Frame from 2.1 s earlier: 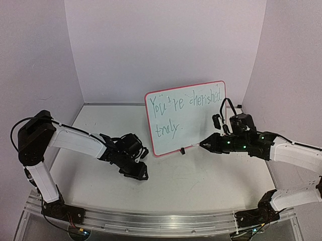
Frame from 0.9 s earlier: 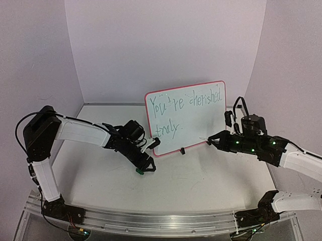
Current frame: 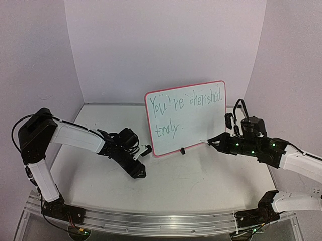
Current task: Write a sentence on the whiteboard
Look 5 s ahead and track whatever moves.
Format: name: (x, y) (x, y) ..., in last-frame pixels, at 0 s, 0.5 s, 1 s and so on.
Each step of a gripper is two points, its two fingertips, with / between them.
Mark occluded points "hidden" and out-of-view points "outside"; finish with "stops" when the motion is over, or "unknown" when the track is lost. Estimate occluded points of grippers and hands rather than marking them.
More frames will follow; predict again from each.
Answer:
green marker cap: hidden (142, 175) hidden hidden hidden hidden hidden (149, 178) (158, 176) (161, 178) (162, 179)
white marker pen: (212, 143) (213, 143) (213, 144) (214, 145) (216, 146) (212, 149) (205, 154) (197, 159) (186, 166) (181, 169) (179, 170)
left gripper: (143, 177)/(146, 175) (141, 179)/(144, 176) (144, 177)/(147, 174) (144, 178)/(147, 176) (145, 182)/(148, 179) (145, 183)/(147, 180) (145, 183)/(146, 180) (146, 181)/(147, 178) (155, 179)/(156, 176) (158, 182)/(159, 179) (158, 183)/(159, 180)
right gripper: (208, 142)/(208, 140) (208, 144)/(209, 141) (209, 145)/(209, 142) (209, 145)/(210, 143) (211, 146)/(211, 143) (208, 149)/(209, 146) (201, 154)/(201, 152) (194, 159)/(194, 157) (186, 165)/(185, 163) (181, 169)/(180, 166) (179, 170)/(178, 167)

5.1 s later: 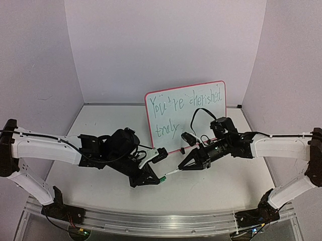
green marker cap: (163, 179) (162, 178) (162, 178) (163, 178) (163, 181) (162, 182) (162, 183) (164, 185) (167, 184) (167, 186) (169, 187)
white marker pen: (179, 170) (179, 170) (179, 171) (179, 171) (179, 173) (179, 174) (179, 175) (180, 177) (179, 178) (180, 180) (182, 181)
left gripper: (158, 184)/(159, 181) (158, 182)/(159, 179) (158, 182)/(159, 179) (158, 182)/(159, 179) (158, 185)/(159, 182) (158, 186)/(159, 183) (158, 187)/(159, 184) (160, 188)/(162, 185) (163, 188)/(164, 185) (163, 190)/(165, 187) (165, 191)/(167, 188)
right gripper: (179, 170)/(178, 167) (179, 170)/(178, 167) (179, 170)/(179, 168) (179, 171)/(179, 169) (180, 173)/(179, 171) (179, 174)/(178, 172) (179, 175)/(178, 173) (179, 177)/(178, 175) (178, 179)/(177, 176) (178, 181)/(177, 178) (181, 182)/(179, 179)

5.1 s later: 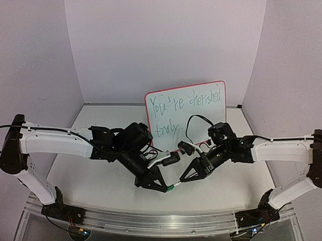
green marker cap: (170, 188) (168, 187) (164, 185) (162, 183) (164, 182) (164, 181) (164, 182) (164, 184) (159, 186) (139, 175) (120, 152)
white marker pen: (183, 181) (181, 180) (177, 178) (176, 176) (178, 175) (178, 175) (178, 175) (178, 176) (173, 178) (150, 166) (125, 144)
left gripper: (166, 192)/(167, 189) (166, 188)/(167, 182) (167, 180)/(165, 170) (165, 179)/(163, 168) (162, 185)/(162, 177) (161, 187)/(163, 183) (162, 188)/(164, 184) (162, 190)/(164, 186) (156, 191)/(158, 187) (137, 180)/(139, 177) (118, 158)/(121, 156)
right gripper: (181, 182)/(180, 179) (179, 181)/(178, 179) (175, 180)/(174, 177) (174, 178)/(172, 175) (175, 176)/(173, 173) (175, 176)/(174, 173) (175, 177)/(174, 174) (175, 178)/(174, 175) (180, 170)/(177, 167) (197, 147)/(193, 143) (217, 134)/(212, 129)

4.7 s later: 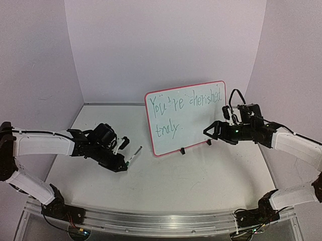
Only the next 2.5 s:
green marker cap: (127, 164) (114, 142) (110, 146) (115, 145) stops
white marker pen: (134, 155) (118, 134) (110, 138) stops
left gripper: (125, 170)/(127, 167) (112, 148)/(115, 146) (107, 144)/(115, 142) (101, 136)/(107, 133) (84, 132)/(87, 128) (78, 139)/(82, 137)
right gripper: (207, 135)/(203, 132) (225, 134)/(220, 127) (227, 138)/(222, 131) (233, 138)/(229, 130) (243, 141)/(242, 132) (246, 147)/(248, 138)

